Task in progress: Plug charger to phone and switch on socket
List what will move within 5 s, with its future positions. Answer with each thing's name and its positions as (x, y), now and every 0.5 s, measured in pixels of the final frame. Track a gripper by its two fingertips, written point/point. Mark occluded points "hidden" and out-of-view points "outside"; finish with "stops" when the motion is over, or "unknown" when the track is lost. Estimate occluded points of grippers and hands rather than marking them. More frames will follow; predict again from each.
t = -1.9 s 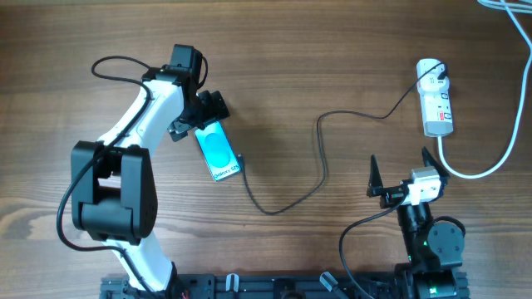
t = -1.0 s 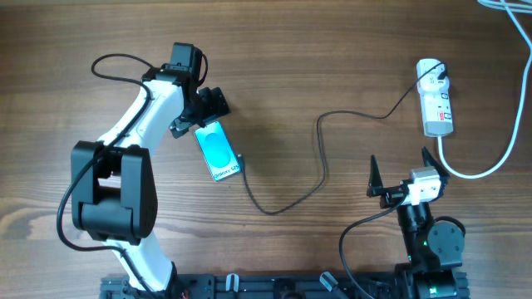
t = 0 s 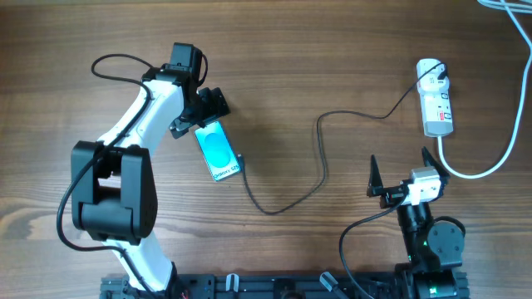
blue-screen Galaxy phone: (218, 150) (218, 150) (218, 150) (218, 150) (218, 150) (219, 150) (220, 149) (214, 142) (202, 128) (189, 120) (182, 122)
robot's left gripper: (189, 128)/(222, 112) (193, 141)/(224, 127) (200, 164)/(234, 148) (203, 154)/(235, 139) (203, 151)/(236, 135) (205, 152)/(233, 138) (203, 156)/(233, 142) (205, 152)/(226, 141) (192, 128)/(210, 113) (177, 128)/(195, 112) (173, 129)/(192, 113)
robot's right gripper: (374, 156)/(421, 148) (374, 156)/(421, 148) (374, 156)/(421, 148) (374, 156)/(421, 148) (374, 156)/(421, 148) (357, 164)/(402, 146) (356, 164)/(401, 144) (364, 111)/(414, 85) (327, 112)/(350, 97) (256, 153)/(271, 149) (236, 162)/(245, 158)

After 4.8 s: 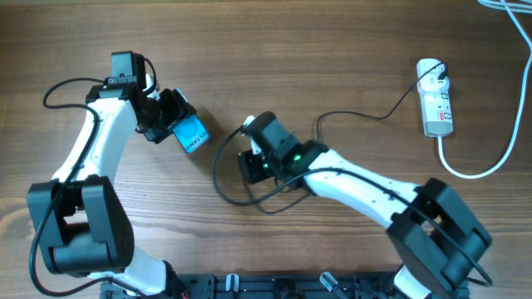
blue-screen Galaxy phone: (182, 122) (182, 122) (182, 122) (182, 122) (182, 122) (182, 122) (182, 122) (182, 122) (183, 122) (192, 120) (201, 117)
black charger cable: (321, 149) (321, 149) (321, 149) (322, 150) (325, 151) (326, 151) (327, 151) (327, 151) (327, 149) (334, 147) (339, 146)
robot's left gripper: (174, 129)/(192, 113) (173, 129)/(192, 113) (173, 129)/(192, 112) (173, 129)/(192, 112) (173, 129)/(192, 112) (173, 129)/(192, 112) (173, 129)/(192, 112) (173, 129)/(192, 112) (173, 128)/(192, 112) (189, 127)/(205, 110) (193, 126)/(209, 109)
robot's right gripper: (241, 164)/(250, 161) (238, 160)/(247, 156) (238, 163)/(247, 160) (248, 166)/(249, 165) (250, 176)/(261, 173) (255, 174)/(260, 173) (264, 172)/(271, 171) (259, 171)/(267, 170) (260, 171)/(261, 171) (256, 164)/(256, 164) (265, 162)/(285, 156)

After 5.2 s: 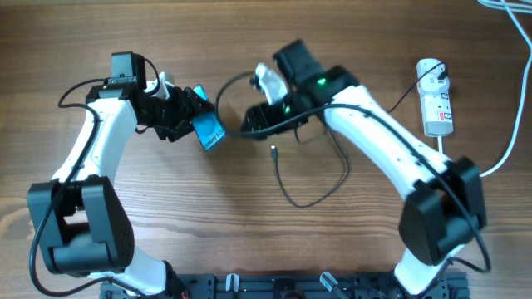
blue-screen Galaxy phone: (203, 117) (221, 114) (235, 112) (242, 92) (246, 66) (238, 63) (234, 65) (219, 76) (205, 112) stops
robot's left gripper: (196, 125)/(211, 109) (216, 119)/(230, 105) (230, 118)/(244, 105) (232, 114)/(248, 99) (240, 61)/(240, 60) (246, 60)/(245, 58) (247, 62)/(247, 61) (230, 80)/(230, 80) (205, 110)/(205, 110) stops
robot's right gripper: (241, 131)/(262, 124) (227, 132)/(249, 128) (234, 126)/(252, 125) (245, 124)/(246, 124) (243, 91)/(244, 91) (238, 90)/(238, 90) (237, 92)/(241, 91) (246, 113)/(259, 113) (259, 156)/(277, 150) (272, 168)/(283, 165) (270, 161)/(277, 159)

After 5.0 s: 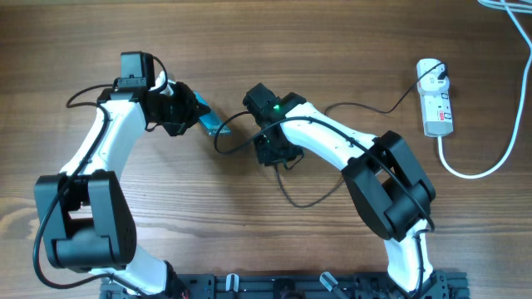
blue-screen Galaxy phone: (205, 113) (205, 105) (203, 92) (200, 89) (196, 93) (189, 98) (162, 106) stops
black charger cable: (338, 146) (336, 147) (326, 143) (325, 143) (330, 147) (330, 148) (343, 149) (361, 148) stops
robot's left gripper: (207, 111)/(208, 111) (208, 107)/(208, 107) (209, 85)/(209, 85) (208, 84)/(208, 84) (206, 86)/(206, 86) (198, 92)/(198, 92) (167, 102)/(167, 102) stops
robot's right gripper: (269, 161)/(278, 159) (272, 160)/(274, 160) (247, 145)/(247, 145) (260, 152)/(260, 152) (326, 137)/(332, 137) (255, 176)/(275, 168) (303, 189)/(322, 180) (313, 170)/(334, 165) (305, 161)/(321, 162) (312, 160)/(312, 160) (300, 156)/(313, 157)

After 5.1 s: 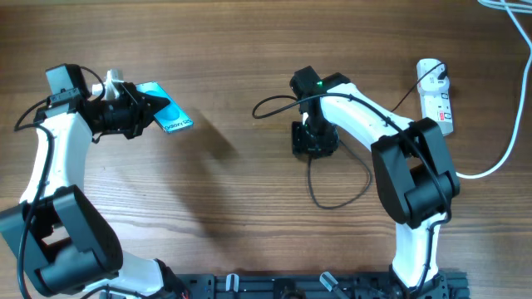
blue-screen Galaxy phone: (163, 107) (163, 107) (163, 103) (163, 100) (185, 92) (214, 83) (214, 84) (215, 86) (217, 87) (219, 89) (220, 91)
black charger cable: (359, 149) (358, 149) (359, 149) (357, 148) (337, 144) (317, 141) stops
robot's left gripper: (167, 103)/(167, 103) (167, 103)/(167, 103) (168, 97)/(168, 97) (169, 97)/(169, 97) (184, 81)/(184, 81) (224, 78)/(224, 78) (223, 79)/(223, 79) (223, 82)/(223, 82) (226, 83)/(226, 83) (225, 84)/(225, 83) (229, 89)/(229, 89)
robot's right gripper: (298, 156)/(315, 157) (308, 154)/(309, 154) (304, 158)/(316, 157) (303, 156)/(303, 156) (279, 149)/(279, 149) (237, 150)/(237, 150) (236, 143)/(236, 143) (235, 140)/(235, 140) (230, 146)/(231, 146) (239, 146)/(240, 146) (236, 152)/(237, 152)

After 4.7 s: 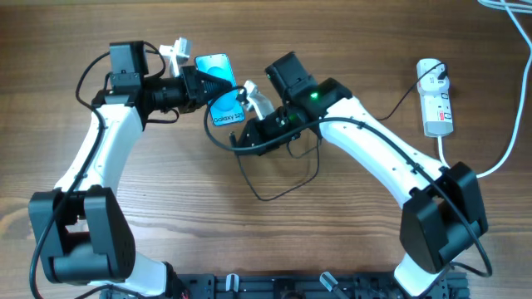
robot's right gripper: (236, 151)/(237, 151) (236, 152)/(237, 152) (235, 149)/(235, 149) (235, 147)/(235, 147) (230, 143)/(231, 143) (228, 138)/(228, 138) (227, 137)/(227, 137) (231, 140)/(249, 137) (229, 144)/(233, 143) (228, 142)/(228, 142) (226, 138)/(227, 138)

